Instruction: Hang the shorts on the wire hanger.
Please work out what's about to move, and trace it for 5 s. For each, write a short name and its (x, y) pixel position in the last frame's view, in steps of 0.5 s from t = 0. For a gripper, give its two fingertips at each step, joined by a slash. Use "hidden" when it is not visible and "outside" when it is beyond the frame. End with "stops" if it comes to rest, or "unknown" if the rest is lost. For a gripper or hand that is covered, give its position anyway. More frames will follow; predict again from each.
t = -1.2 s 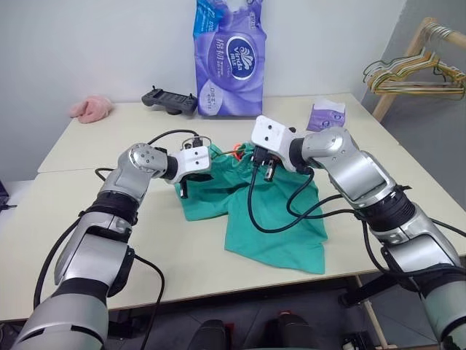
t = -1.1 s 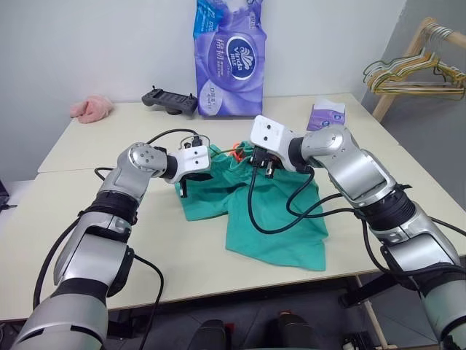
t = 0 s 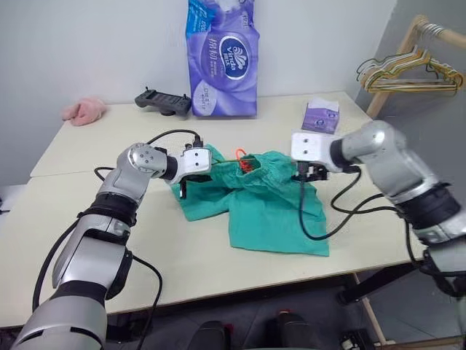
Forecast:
green shorts: (256, 200) (258, 199) (258, 199) (258, 198) (259, 197) (269, 199) (294, 186) (344, 169) (404, 164) (429, 178) (432, 184)
wire hanger: (221, 162) (221, 162) (221, 162) (220, 161) (229, 160) (252, 160) (313, 136) (393, 116) (462, 112) hidden hidden
left gripper: (213, 174)/(213, 180) (213, 175)/(214, 181) (212, 175)/(212, 181) (210, 171)/(212, 179) (204, 164)/(209, 185) (195, 147)/(204, 175) (228, 139)/(238, 169) (270, 141)/(280, 172) (303, 135)/(312, 168) (345, 127)/(358, 162) (347, 126)/(359, 162)
right gripper: (280, 179)/(281, 174) (263, 170)/(264, 162) (257, 178)/(258, 165) (256, 182)/(258, 156) (266, 178)/(269, 164) (289, 179)/(292, 173) (326, 176)/(328, 171) (366, 172)/(368, 168) (408, 170)/(411, 165) (429, 160)/(437, 153) (424, 167)/(438, 154)

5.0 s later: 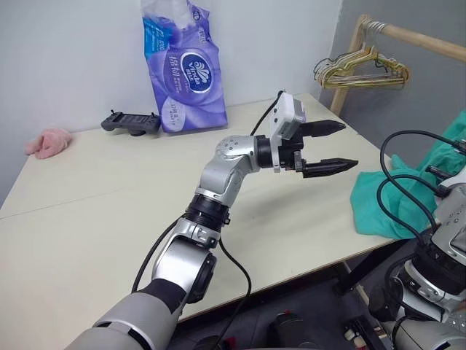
green shorts: (432, 184) (440, 194) (448, 205) (457, 217) (456, 216) (452, 217) (460, 227) (461, 261) (461, 287) stops
left gripper: (347, 126)/(359, 162) (364, 127)/(376, 166) (381, 127)/(393, 169) (398, 126)/(409, 171) (399, 130)/(410, 175) (395, 125)/(407, 168) (334, 106)/(354, 136) (262, 136)/(286, 152) (223, 164)/(246, 176) (205, 161)/(226, 174) (167, 154)/(196, 155)
right gripper: (424, 167)/(438, 154) outside outside outside outside outside (370, 127)/(410, 128) (313, 142)/(348, 139) (268, 152)/(299, 146) (282, 157)/(314, 153) (307, 167)/(339, 166)

